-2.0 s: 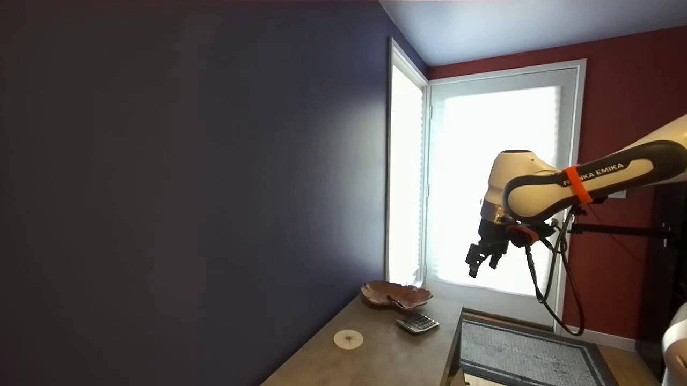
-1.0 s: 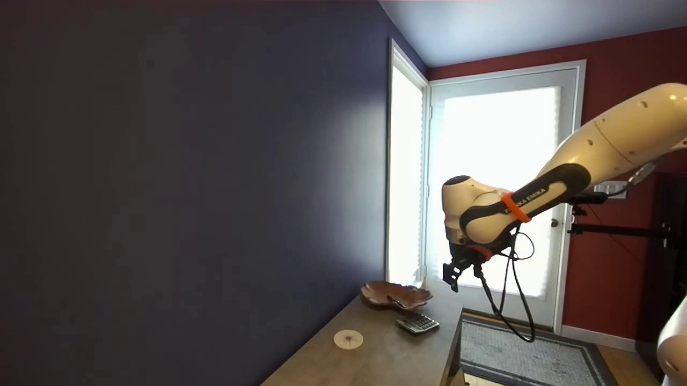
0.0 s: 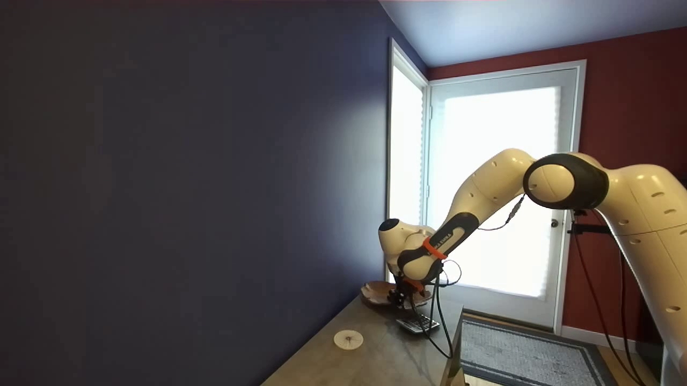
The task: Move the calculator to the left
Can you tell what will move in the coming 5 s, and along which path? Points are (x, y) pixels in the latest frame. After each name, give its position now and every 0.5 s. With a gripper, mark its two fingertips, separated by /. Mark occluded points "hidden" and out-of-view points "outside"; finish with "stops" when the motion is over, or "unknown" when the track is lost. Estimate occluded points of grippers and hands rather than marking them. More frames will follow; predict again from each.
gripper: (422, 295)/(404, 309) (423, 295)/(406, 309) (419, 309)/(402, 324) (414, 314)/(401, 328) (412, 319)/(402, 330) (412, 318)/(403, 328) (415, 320)/(406, 332) (412, 322)/(406, 332) (409, 322)/(405, 328) (408, 316)/(406, 320) (407, 309)/(405, 312)

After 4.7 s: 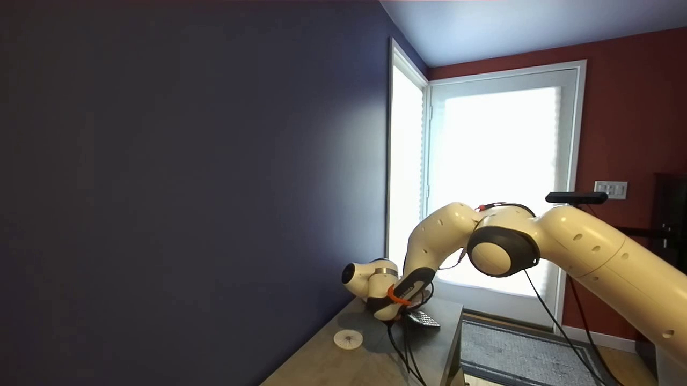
silver calculator: (419, 317) (417, 312) (414, 316) (417, 316) (420, 316) (418, 328) (415, 339) (413, 349) (401, 356) (385, 367) (371, 374)
gripper: (408, 312)/(406, 315) (406, 306)/(404, 309) (403, 311)/(401, 314) (404, 307)/(401, 311) (402, 308)/(400, 311) (401, 317)/(399, 321) (392, 334)/(390, 338) (392, 338)/(390, 342) (382, 344)/(379, 348) (368, 352)/(365, 355) (356, 360)/(352, 363)

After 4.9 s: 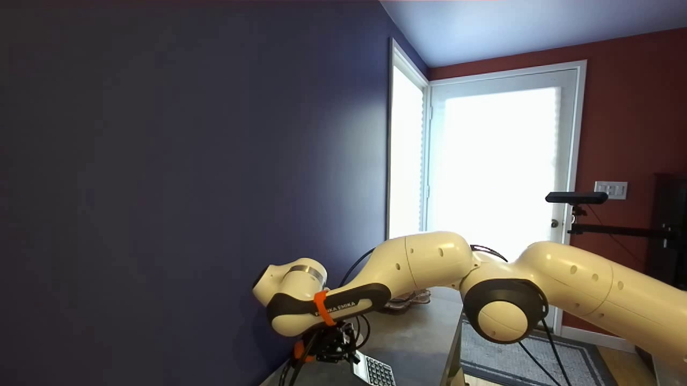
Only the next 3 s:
silver calculator: (374, 372) (366, 378) (366, 385) stops
gripper: (359, 358)/(355, 361) (352, 365)/(348, 368) (352, 363)/(336, 374) (344, 348)/(318, 366) (307, 317)/(278, 337) (274, 339)/(243, 366) (286, 379)/outside

